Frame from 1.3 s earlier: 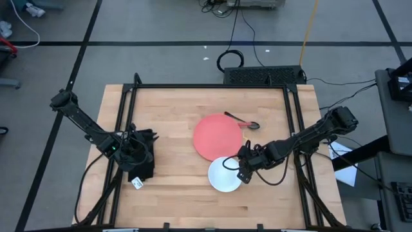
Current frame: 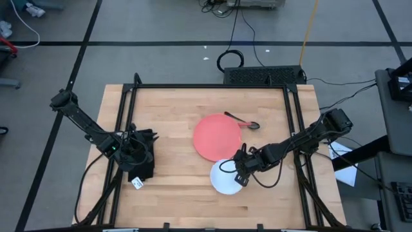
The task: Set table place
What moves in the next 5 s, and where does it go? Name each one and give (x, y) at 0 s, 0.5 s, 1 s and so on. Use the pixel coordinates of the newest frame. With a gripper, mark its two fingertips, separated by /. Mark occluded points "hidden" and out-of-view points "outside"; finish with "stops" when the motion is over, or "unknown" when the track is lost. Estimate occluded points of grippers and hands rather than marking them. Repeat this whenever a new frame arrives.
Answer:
white bowl: (227, 177) (235, 180) (242, 184) (249, 188) (254, 192) stops
robot's left gripper: (157, 132)/(159, 135) (158, 132)/(159, 135) (158, 133)/(159, 136) (158, 133)/(160, 136) (158, 133)/(160, 136) (158, 133)/(160, 136) (159, 134)/(160, 137) (177, 141)/(178, 145) (186, 135)/(188, 138) stops
robot's right gripper: (238, 171)/(240, 168) (240, 169)/(240, 169) (251, 171)/(251, 171) (255, 172)/(255, 172) (260, 174)/(260, 174) (258, 176)/(258, 175) (255, 177)/(256, 173) (249, 173)/(251, 167) (249, 168)/(250, 161) (249, 168)/(250, 161) (246, 166)/(247, 160)

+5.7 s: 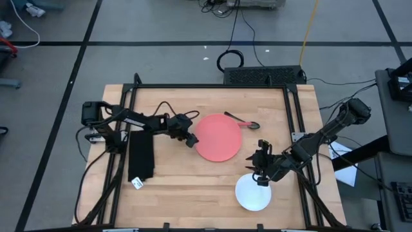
pink plate: (218, 137) (218, 137) (218, 137) (214, 142) (211, 147) (207, 151) (209, 154) (207, 161) (206, 166) (206, 170) (206, 171)
robot's left gripper: (192, 135)/(198, 140) (194, 131)/(199, 136) (196, 132)/(199, 134) (200, 134)/(200, 134) (202, 139)/(202, 139) (189, 139)/(189, 139) (192, 141)/(192, 141) (189, 149)/(189, 150) (186, 157)/(186, 157) stops

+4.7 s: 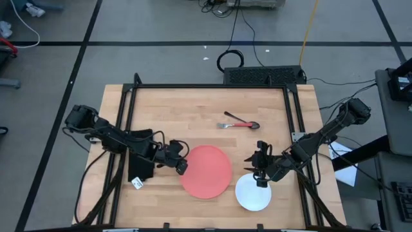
robot's left gripper: (185, 159)/(185, 159) (185, 159)/(185, 159) (185, 159)/(185, 159) (184, 158)/(185, 159) (185, 157)/(187, 160) (185, 156)/(187, 160) (186, 156)/(188, 160) (188, 156)/(190, 160) (188, 154)/(192, 162) (185, 146)/(189, 156) (174, 129)/(176, 133)

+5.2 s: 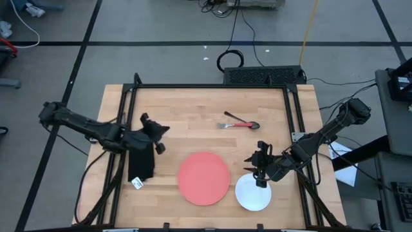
robot's left gripper: (170, 126)/(170, 127) (161, 128)/(161, 128) (157, 127)/(157, 127) (162, 135)/(162, 135) (162, 135)/(163, 137) stops
robot's right gripper: (244, 168)/(245, 162) (242, 169)/(242, 162) (253, 158)/(253, 151) (259, 153)/(258, 147) (258, 156)/(257, 150) (256, 160)/(256, 149) (257, 171)/(257, 161) (260, 178)/(261, 169) (258, 180)/(260, 170) (258, 183)/(259, 174) (255, 176)/(256, 172)

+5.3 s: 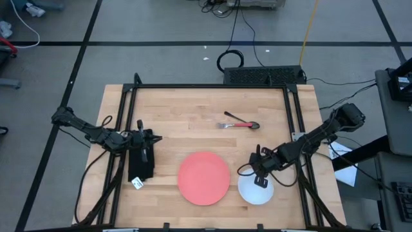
white bowl: (256, 186) (253, 184) (246, 183) (239, 181) (227, 181) (218, 178) (212, 178) (209, 178) (205, 179) (202, 179) (201, 179)
robot's right gripper: (254, 172)/(255, 171) (251, 169)/(251, 169) (240, 165)/(240, 165) (233, 164)/(233, 164) (220, 163)/(220, 163) (212, 163)/(212, 163) (205, 162)/(205, 162) (200, 164)/(200, 164) stops

